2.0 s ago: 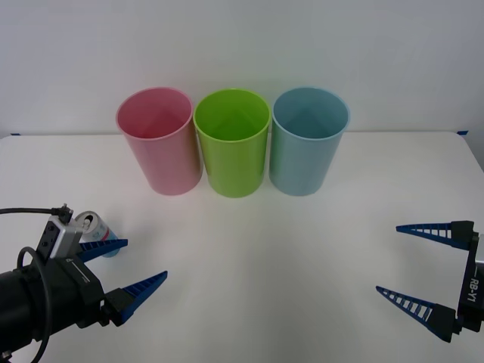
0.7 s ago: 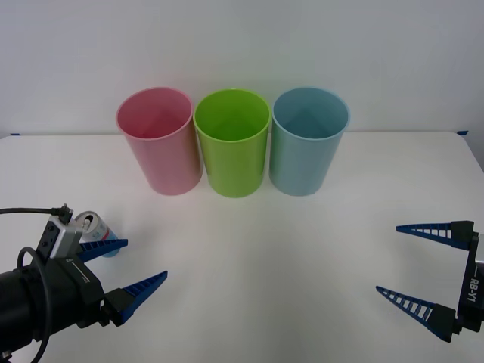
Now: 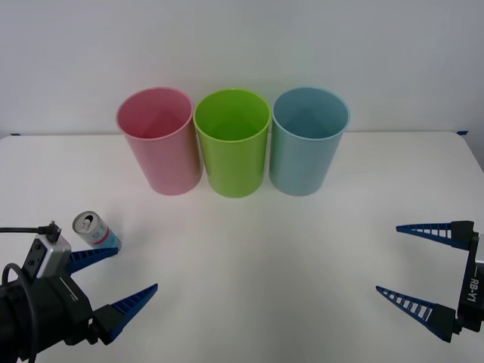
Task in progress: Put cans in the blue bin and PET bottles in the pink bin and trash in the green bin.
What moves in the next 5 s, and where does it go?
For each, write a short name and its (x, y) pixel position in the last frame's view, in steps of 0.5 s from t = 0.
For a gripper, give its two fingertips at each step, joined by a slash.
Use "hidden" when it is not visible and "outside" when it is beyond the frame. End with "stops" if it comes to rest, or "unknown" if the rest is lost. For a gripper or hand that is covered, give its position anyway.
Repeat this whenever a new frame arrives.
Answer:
robot's left gripper: (153, 289)/(117, 255) (122, 300)/(88, 265) (95, 300)/(60, 271) (93, 280)/(55, 258) (102, 256)/(64, 238) (109, 241)/(71, 225) (123, 234)/(86, 218) (129, 229)/(93, 213) (129, 226)/(102, 213) (119, 219)/(116, 217) (119, 221)/(115, 219)

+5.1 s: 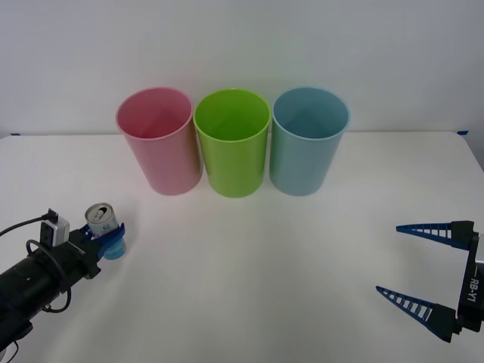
blue and white drink can: (106, 231) (125, 220) (144, 209) (163, 195) (196, 141) (231, 90) (275, 51) (295, 44) (311, 58) (313, 68) (309, 75)
robot's left gripper: (120, 222)/(116, 219) (135, 240)/(132, 236) (143, 236)/(141, 232) (183, 189)/(180, 185) (210, 121)/(206, 118) (253, 82)/(248, 79) (295, 41)/(291, 39) (314, 29)/(309, 28) (329, 48)/(324, 47) (330, 63)/(325, 61) (322, 69)/(318, 67)

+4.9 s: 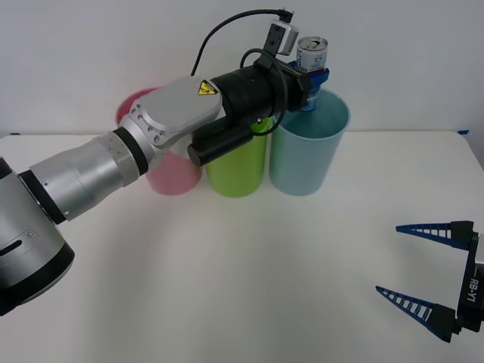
blue and white drink can: (309, 74) (308, 80) (293, 142) (293, 144) (293, 146) stops
robot's left gripper: (324, 68)/(319, 65) (323, 69)/(319, 67) (342, 72)/(306, 55) (343, 67)/(301, 47) (351, 44)/(306, 26) (343, 4)/outside outside (204, 39)/(170, 14) (170, 115)/(138, 82) (154, 177)/(124, 144) (160, 213)/(128, 184)

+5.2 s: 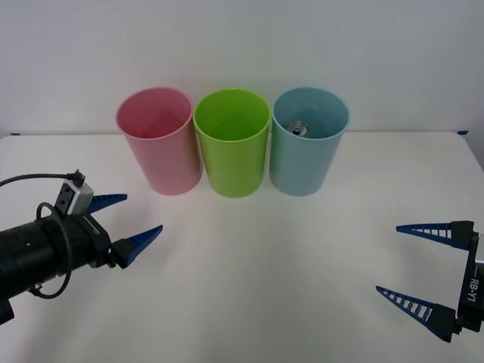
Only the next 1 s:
robot's left gripper: (159, 229)/(127, 199) (156, 258)/(125, 229) (154, 263)/(122, 235)

